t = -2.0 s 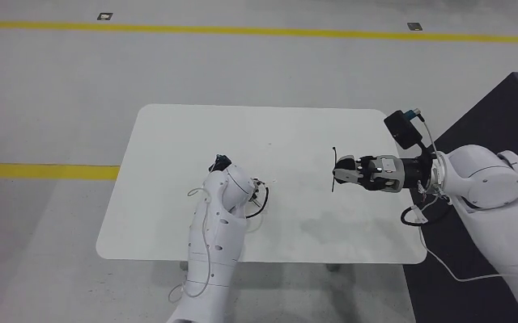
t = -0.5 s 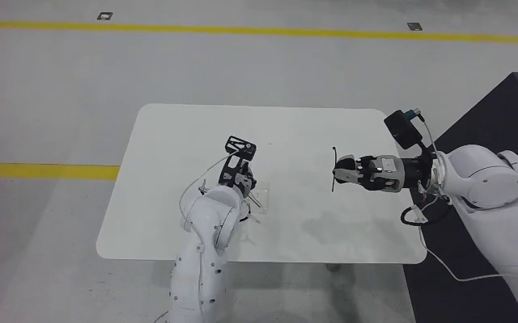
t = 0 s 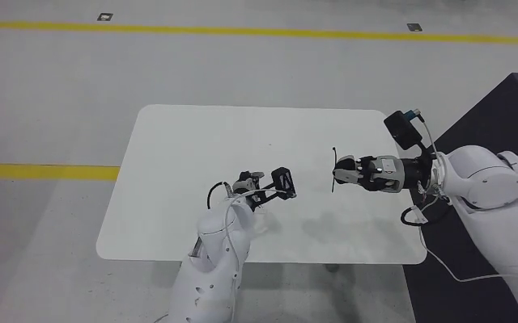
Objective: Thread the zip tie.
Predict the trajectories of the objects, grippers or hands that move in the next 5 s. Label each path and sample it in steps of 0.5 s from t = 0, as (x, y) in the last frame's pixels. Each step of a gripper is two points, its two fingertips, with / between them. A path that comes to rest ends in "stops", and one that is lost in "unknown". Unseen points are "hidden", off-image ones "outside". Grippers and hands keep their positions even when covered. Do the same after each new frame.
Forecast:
robot's left gripper: (256, 174)/(257, 174) (263, 179)/(263, 179) (268, 179)/(268, 180) (271, 178)/(271, 179) (275, 192)/(275, 192) (275, 194)/(275, 194) (290, 205)/(290, 205) (289, 205)/(289, 206) (279, 190)/(280, 190) (280, 187)/(281, 187) (285, 186)/(286, 186)

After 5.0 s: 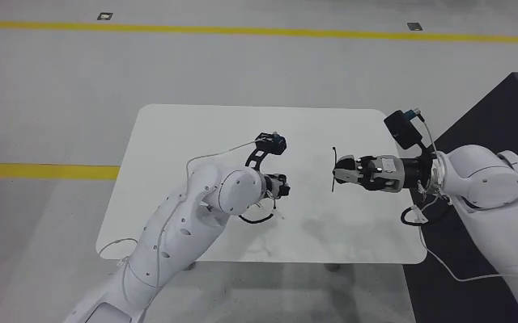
robot's left gripper: (286, 186)/(286, 186) (276, 182)/(276, 181) (268, 183)/(268, 183) (262, 188)/(262, 188) (266, 192)/(266, 192) (255, 195)/(255, 195) (252, 200)/(258, 197) (253, 199)/(262, 193) (254, 198)/(259, 194) (250, 199)/(254, 195) (253, 195)/(261, 189)

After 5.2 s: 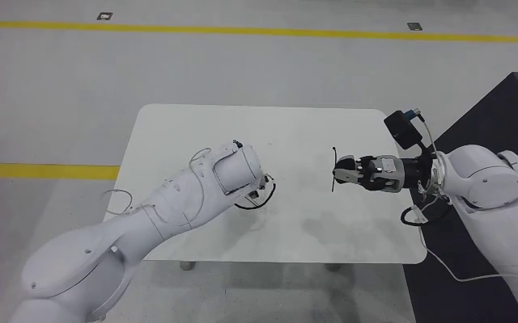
robot's left gripper: (255, 189)/(260, 187) (266, 187)/(266, 187) (251, 188)/(252, 188) (241, 184)/(242, 184) (231, 197)/(232, 197) (246, 200)/(246, 200) (247, 197)/(247, 197) (259, 192)/(259, 192) (253, 189)/(253, 189) (249, 192)/(249, 193) (247, 200)/(247, 201)

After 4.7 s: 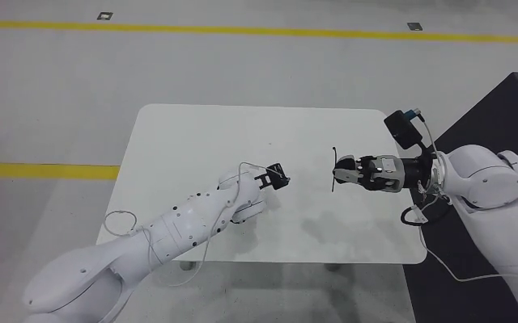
black zip tie: (334, 169) (334, 169) (334, 169) (334, 169) (334, 169) (334, 169) (339, 164) (344, 159) (352, 154) (360, 151) (360, 151)
black zip tie: hidden hidden hidden hidden hidden hidden hidden hidden (255, 206) (268, 211) (268, 211)
robot's left gripper: (248, 195)/(248, 196) (246, 201)/(246, 202) (246, 197)/(247, 203) (242, 200)/(243, 205) (240, 199)/(240, 205) (242, 199)/(243, 199) (254, 193)/(254, 194) (242, 189)/(243, 189) (255, 202)/(256, 202) (266, 214)/(267, 214) (266, 214)/(267, 214)
robot's right gripper: (331, 174)/(331, 174) (331, 174)/(331, 174) (331, 174)/(331, 174) (331, 174)/(331, 174) (331, 174)/(331, 174) (331, 174)/(331, 174) (331, 174)/(331, 174) (331, 174)/(331, 174) (359, 156)/(359, 156) stops

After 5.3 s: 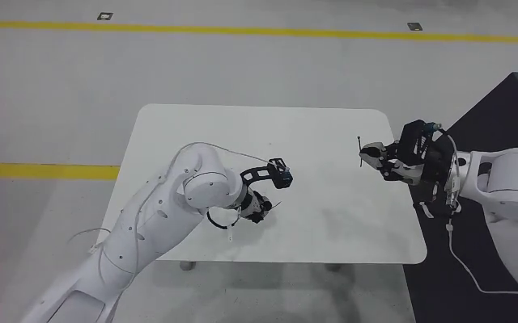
black zip tie: (360, 151) (360, 151) (351, 165) (342, 180) (343, 182) (344, 182) (344, 182) (341, 186) (338, 191) (342, 188) (347, 187)
black zip tie: (268, 211) (268, 211) (267, 204) (266, 197) (276, 208) (305, 232) (334, 257) (360, 229) (386, 189) (366, 148) (350, 136)
robot's left gripper: (266, 214)/(267, 214) (266, 214)/(267, 214) (259, 199)/(259, 199) (263, 195)/(263, 196) (274, 221)/(274, 222) (292, 251)/(292, 252) (342, 269)/(343, 269) (393, 224)/(393, 223) (389, 182)/(390, 181) (358, 131)/(357, 130) (353, 138)/(353, 137)
robot's right gripper: (357, 156)/(357, 156) (357, 156)/(357, 156) (349, 180)/(349, 179) (339, 185)/(339, 185) (341, 186)/(341, 186) (341, 185)/(341, 185) (341, 185)/(341, 185) (335, 197)/(335, 196) (336, 198)/(336, 197) (348, 186)/(348, 186) (344, 192)/(344, 191)

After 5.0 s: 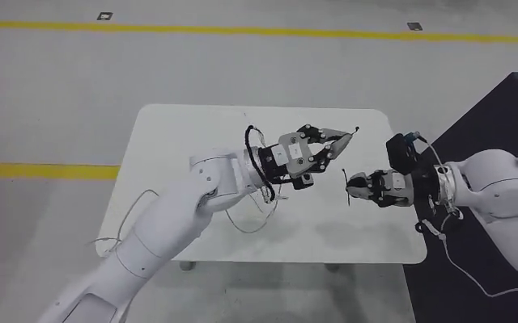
black zip tie: (347, 187) (347, 188) (346, 190) (345, 193) (343, 195) (340, 197) (337, 199) stops
black zip tie: (350, 136) (351, 143) (353, 153) (352, 157) (348, 149) (353, 152) (349, 153) (342, 158) (340, 162) stops
robot's left gripper: (353, 138)/(353, 137) (359, 142)/(359, 142) (352, 155)/(352, 154) (356, 162)/(355, 162) (353, 156)/(353, 155) (356, 155)/(355, 154) (356, 155)/(355, 154) (346, 161)/(346, 160) (342, 165)/(342, 164) stops
robot's right gripper: (344, 192)/(344, 191) (344, 194)/(344, 194) (344, 195)/(344, 195) (341, 197)/(340, 196) (340, 200)/(340, 199) (340, 200)/(340, 199) (334, 200)/(334, 200) (333, 203)/(333, 202) stops

